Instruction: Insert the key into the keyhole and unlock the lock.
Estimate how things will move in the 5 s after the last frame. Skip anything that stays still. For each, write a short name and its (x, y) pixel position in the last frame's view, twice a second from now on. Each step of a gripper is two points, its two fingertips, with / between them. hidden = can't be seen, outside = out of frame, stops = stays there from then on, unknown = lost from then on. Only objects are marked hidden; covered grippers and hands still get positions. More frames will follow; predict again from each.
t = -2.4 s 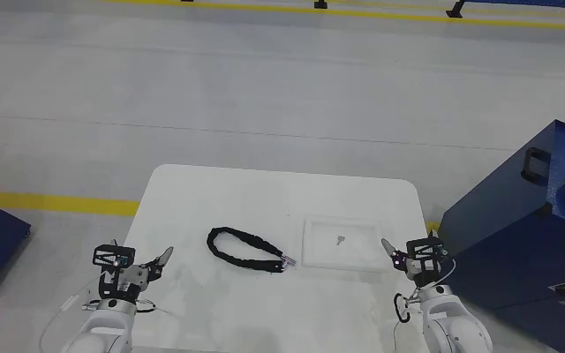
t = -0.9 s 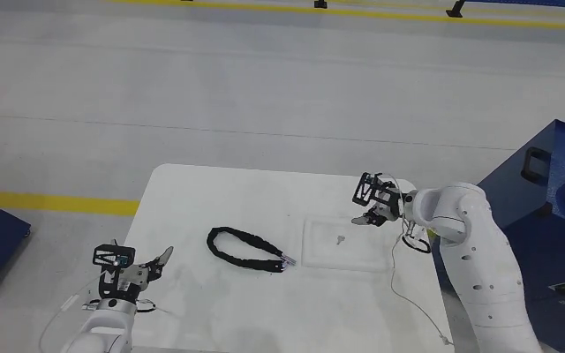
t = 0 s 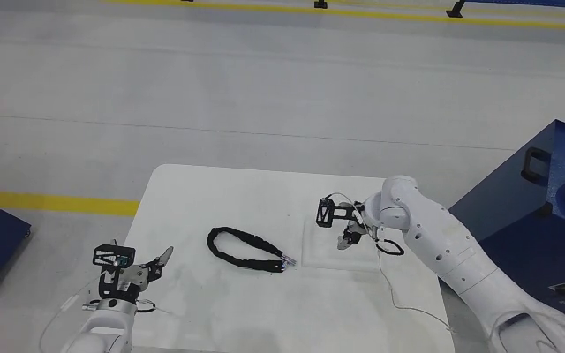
small silver key: (341, 240) (341, 240) (341, 240) (340, 240) (336, 235) (333, 231) (342, 233) (361, 239) (365, 240) stops
robot's left gripper: (116, 242)/(174, 249) (116, 242)/(174, 249) (116, 242)/(174, 249) (116, 242)/(174, 249) (116, 242)/(174, 249) (116, 242)/(174, 249) (116, 242)/(174, 249) (116, 242)/(174, 249) (116, 242)/(174, 249) (145, 226)/(199, 250) (232, 220)/(249, 270)
robot's right gripper: (339, 251)/(345, 207) (337, 255)/(341, 221) (338, 249)/(341, 228) (337, 248)/(340, 232) (334, 235)/(335, 234) (328, 228)/(328, 228) (345, 232)/(345, 232) (368, 238)/(368, 238) stops

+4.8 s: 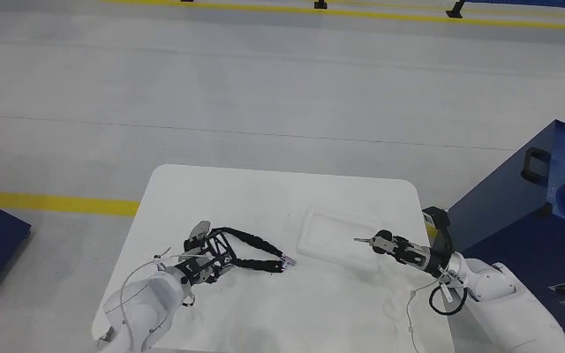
robot's left gripper: (204, 222)/(233, 268) (247, 219)/(258, 268) (250, 221)/(260, 270) (264, 221)/(265, 269) (267, 222)/(268, 268) (267, 221)/(267, 268) (265, 228)/(265, 257) (268, 236)/(268, 256) (273, 240)/(271, 259) (274, 243)/(272, 258) (273, 251)/(273, 252)

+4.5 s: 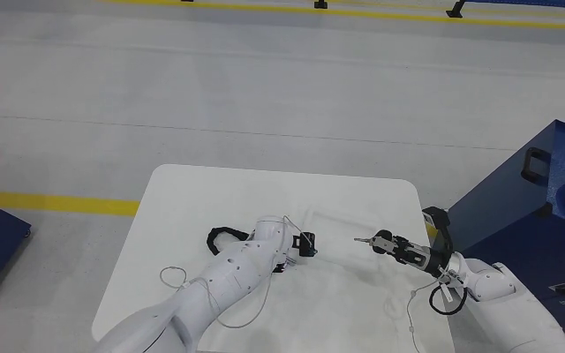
black chain lock with silver cylinder: (250, 250) (246, 249) (243, 249) (239, 249) (236, 252) (233, 254) stops
robot's left gripper: (274, 243)/(272, 258) (273, 251)/(273, 252) (274, 240)/(274, 241) (264, 239)/(265, 240) (269, 242)/(269, 243) (268, 241)/(268, 242) (267, 243)/(267, 244) (260, 249)/(259, 250) (255, 250)/(255, 252) (257, 242)/(256, 261) (256, 246)/(256, 258)

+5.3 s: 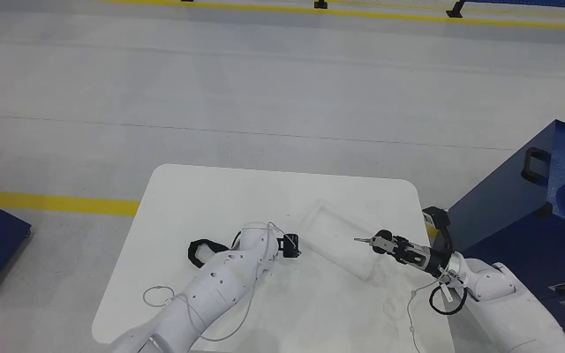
black chain lock with silver cylinder: (232, 254) (232, 254) (233, 254) (235, 254) (237, 253) (241, 255) (245, 256) (253, 260) (265, 265) (275, 278) (278, 292)
robot's left gripper: (256, 246)/(256, 257) (256, 246)/(256, 257) (257, 246)/(257, 249) (262, 238)/(262, 239) (261, 234)/(262, 235) (260, 231)/(261, 232) (259, 231)/(259, 232) (268, 233)/(268, 234) (284, 240)/(285, 242) (289, 262)/(289, 263) (290, 263)/(290, 264)

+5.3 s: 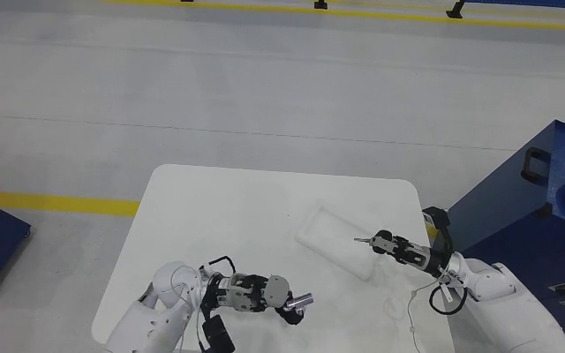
small silver key: (365, 240) (365, 240) (362, 241) (344, 257) (342, 261) (337, 274) (334, 279) (330, 285) (328, 286) (326, 288) (320, 288)
black chain lock with silver cylinder: (279, 301) (279, 295) (287, 304) (277, 279) (275, 282) (280, 297) (280, 292) stops
robot's left gripper: (292, 295)/(292, 296) (295, 294)/(295, 295) (295, 287)/(295, 288) (286, 275)/(286, 276) (282, 275)/(282, 276) (285, 282)/(285, 283) stops
robot's right gripper: (372, 239)/(372, 238) (372, 239)/(372, 238) (369, 239)/(369, 239) (353, 254)/(353, 254) (350, 258)/(349, 258) (345, 269)/(345, 269) (343, 275)/(343, 275) (338, 280)/(338, 280) (335, 278)/(334, 278) (333, 283)/(333, 283) (329, 283)/(328, 283)

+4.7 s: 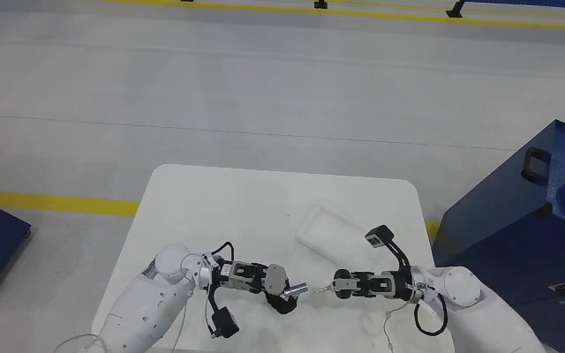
small silver key: (324, 289) (320, 287) (318, 284) (318, 283) (317, 284) (317, 285) (317, 286) (318, 288) (316, 288) stops
robot's right gripper: (332, 284)/(332, 284) (327, 282)/(327, 282) (325, 279)/(325, 279) (325, 278)/(325, 278) (325, 280)/(325, 280) (324, 282)/(324, 281) (325, 283)/(325, 283) (326, 286)/(325, 285) (324, 286)/(324, 286) (322, 285)/(322, 285) (318, 285)/(318, 285)

